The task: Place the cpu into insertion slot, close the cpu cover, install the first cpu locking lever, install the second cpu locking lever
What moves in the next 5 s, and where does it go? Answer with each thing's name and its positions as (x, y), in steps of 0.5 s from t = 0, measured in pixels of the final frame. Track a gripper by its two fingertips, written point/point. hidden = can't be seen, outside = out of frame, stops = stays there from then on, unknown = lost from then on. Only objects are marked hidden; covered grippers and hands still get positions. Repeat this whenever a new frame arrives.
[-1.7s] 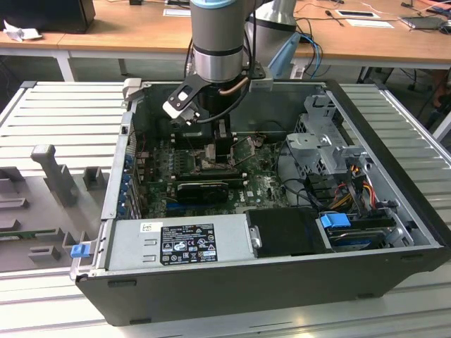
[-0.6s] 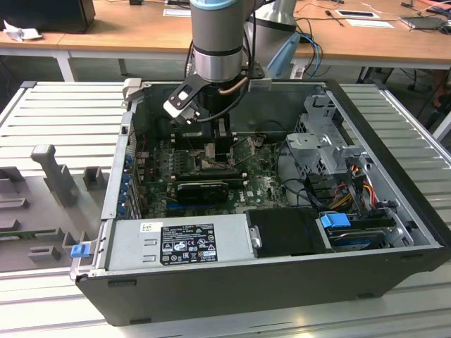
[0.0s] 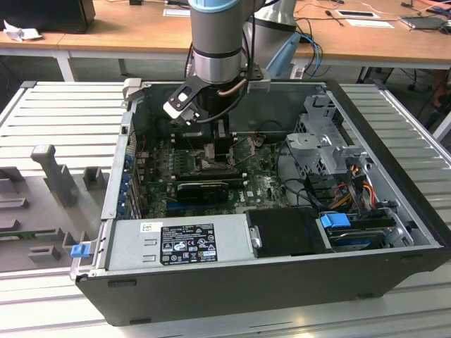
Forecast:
gripper: (220, 162)/(218, 147) (218, 163)/(216, 148) (217, 164)/(215, 149) (217, 164)/(215, 150) (216, 165)/(214, 151) (215, 166)/(214, 152) (215, 168)/(213, 154) stops

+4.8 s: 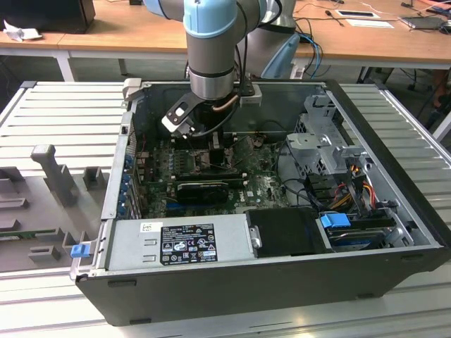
gripper: (215, 170)/(214, 155) (216, 171)/(214, 154) (216, 171)/(214, 154) (216, 167)/(214, 151) (216, 162)/(215, 154) (215, 157)/(215, 157) (215, 156)/(215, 156) (215, 155)/(215, 155) (217, 154)/(217, 154) (217, 151)/(217, 151) (218, 148)/(218, 148)

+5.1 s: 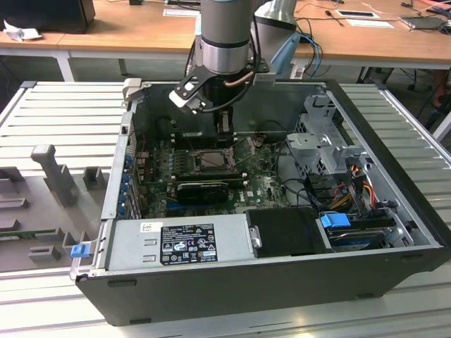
gripper: (221, 148)/(220, 148) (226, 148)/(226, 148) (226, 145)/(226, 145) (229, 145)/(229, 145) (232, 144)/(232, 144) (235, 143)/(235, 143) (246, 143)/(246, 143) (249, 144)/(249, 144) (254, 144)/(254, 144) (259, 144)/(259, 144) (262, 144)/(262, 144)

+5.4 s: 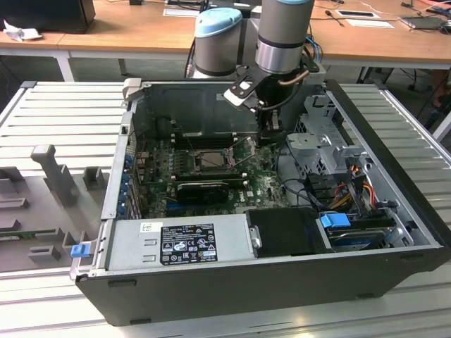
metal cpu cover frame: (242, 151) (241, 150) (240, 149) (239, 149) (239, 149) (238, 149) (237, 148) (236, 147) (234, 147) stops
gripper: (262, 146)/(262, 146) (260, 148)/(260, 147) (258, 147)/(258, 147) (254, 147)/(254, 147) (253, 147)/(253, 147) (252, 147)/(252, 147) (250, 147)/(250, 147) (247, 147)/(247, 147) (246, 147)/(246, 147) (244, 147)/(244, 147) (241, 147)/(241, 147)

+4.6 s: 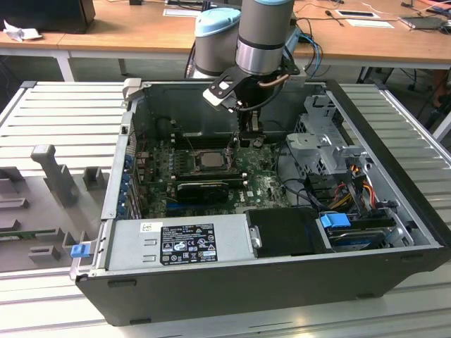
metal cpu cover frame: (233, 146) (231, 146) (229, 146) (225, 149) (213, 157) stops
gripper: (243, 147)/(243, 147) (240, 147)/(240, 147) (238, 147)/(238, 147) (236, 147)/(236, 147) (235, 147)/(235, 147) (232, 148)/(232, 148) (229, 150)/(229, 150) (226, 152)/(226, 152) (220, 152)/(220, 152) (214, 152)/(214, 152) (212, 152)/(212, 152)

